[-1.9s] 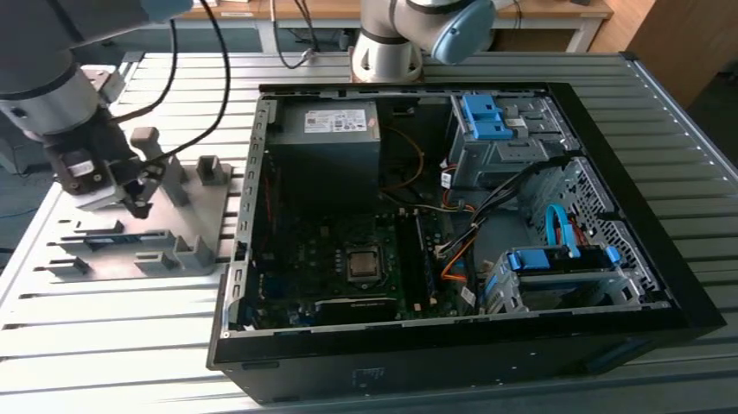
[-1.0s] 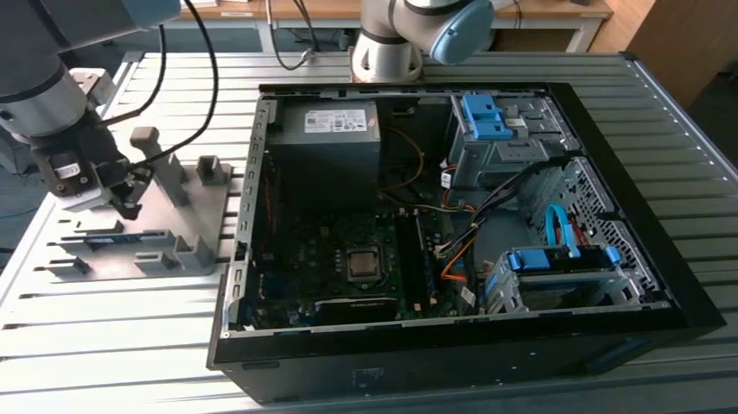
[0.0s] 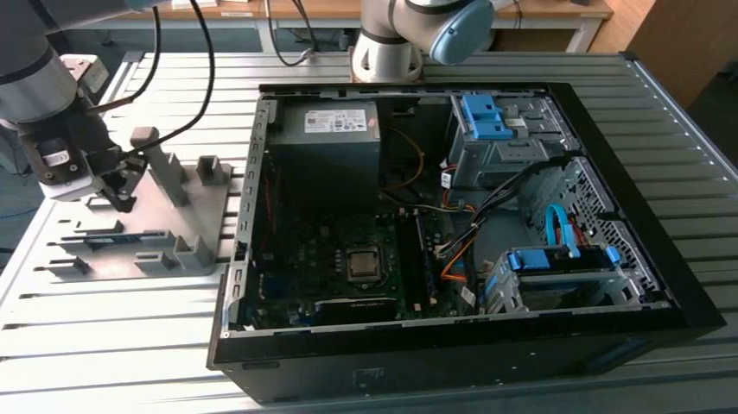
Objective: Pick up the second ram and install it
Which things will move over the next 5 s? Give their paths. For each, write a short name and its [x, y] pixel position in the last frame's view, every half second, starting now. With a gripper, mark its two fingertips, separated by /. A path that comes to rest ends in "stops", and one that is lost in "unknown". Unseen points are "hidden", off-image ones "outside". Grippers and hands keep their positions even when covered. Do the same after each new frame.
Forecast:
gripper: [127, 207]/[127, 207] [126, 207]/[126, 207] [124, 212]/[124, 212] [118, 219]/[118, 219] [116, 219]/[116, 219] [109, 226]/[109, 226] [110, 232]/[110, 232] stops

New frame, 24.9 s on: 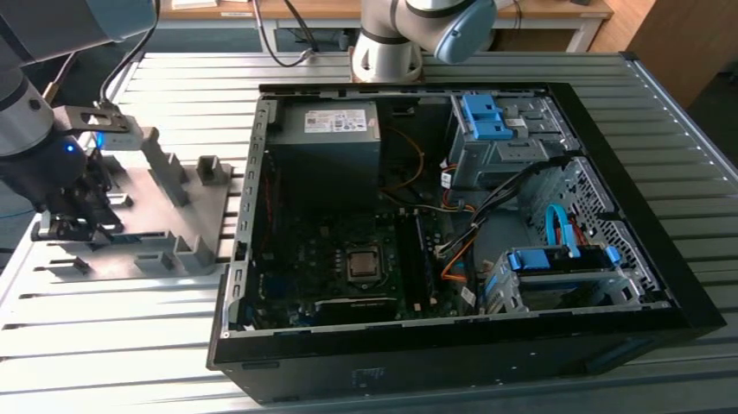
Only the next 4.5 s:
gripper: [110, 224]/[104, 241] [111, 225]/[106, 242] [112, 226]/[107, 243] [115, 228]/[111, 245] [119, 230]/[114, 247] [121, 231]/[117, 247] stops

